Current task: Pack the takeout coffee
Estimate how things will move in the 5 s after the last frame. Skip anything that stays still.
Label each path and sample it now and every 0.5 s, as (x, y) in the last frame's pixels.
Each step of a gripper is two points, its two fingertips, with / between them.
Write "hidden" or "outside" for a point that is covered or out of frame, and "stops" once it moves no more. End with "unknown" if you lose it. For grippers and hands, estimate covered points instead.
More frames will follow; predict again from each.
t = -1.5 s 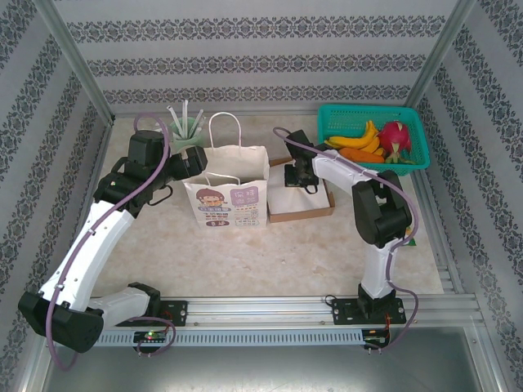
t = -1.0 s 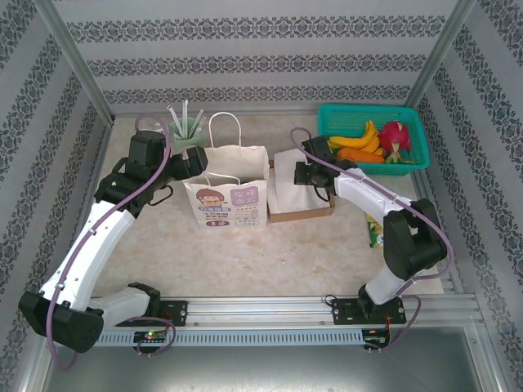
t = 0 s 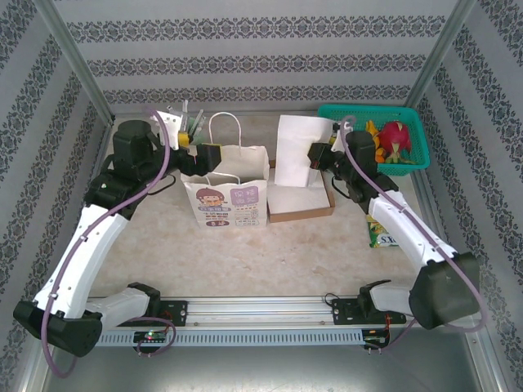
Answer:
white paper napkin: (301, 151) (280, 145) (260, 140) (248, 138) (244, 138) (244, 133) (244, 128) (241, 131) (237, 139) (233, 146) (233, 143)
robot's left gripper: (194, 138)/(220, 148) (229, 109)/(248, 132) (240, 99)/(254, 132) (236, 99)/(243, 139) (232, 96)/(234, 138) (236, 104)/(231, 135) (232, 125)/(232, 126) (232, 126)/(232, 126) (231, 124)/(230, 137) (211, 100)/(215, 142) (219, 111)/(217, 154)
robot's right gripper: (310, 148)/(311, 148) (293, 126)/(293, 126) (269, 132)/(269, 131) (254, 144)/(254, 143) (246, 140)/(246, 139) (245, 142)/(245, 142) (247, 139)/(247, 136) (232, 144)/(240, 118) (234, 134)/(236, 129) (237, 143)/(237, 142) (235, 135)/(235, 134)

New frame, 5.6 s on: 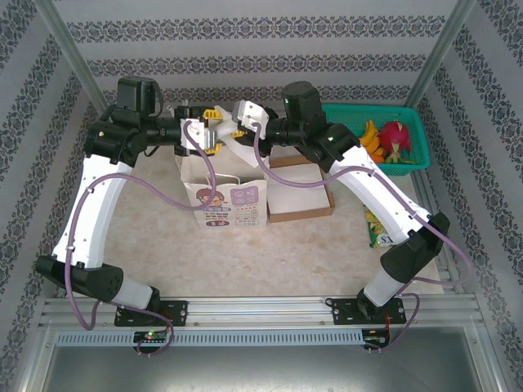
white paper napkin: (234, 138) (224, 148) (213, 157) (209, 161) (202, 164) (206, 171) (211, 177) stops
robot's left gripper: (222, 121)/(221, 144) (215, 134)/(215, 134) (204, 142)/(204, 143) (198, 134)/(198, 134) (197, 138)/(197, 138) (197, 156)/(197, 157) (206, 171)/(206, 171) (213, 166)/(209, 181) (201, 128)/(202, 158) (148, 110)/(183, 129) (106, 201)/(137, 190)
robot's right gripper: (232, 133)/(232, 132) (224, 143)/(224, 142) (209, 149)/(209, 148) (203, 142)/(203, 141) (191, 151)/(195, 146) (220, 156)/(232, 136) (239, 140)/(265, 119) (267, 131)/(299, 119) (284, 136)/(317, 127) (342, 153)/(373, 158) (343, 183)/(372, 186)

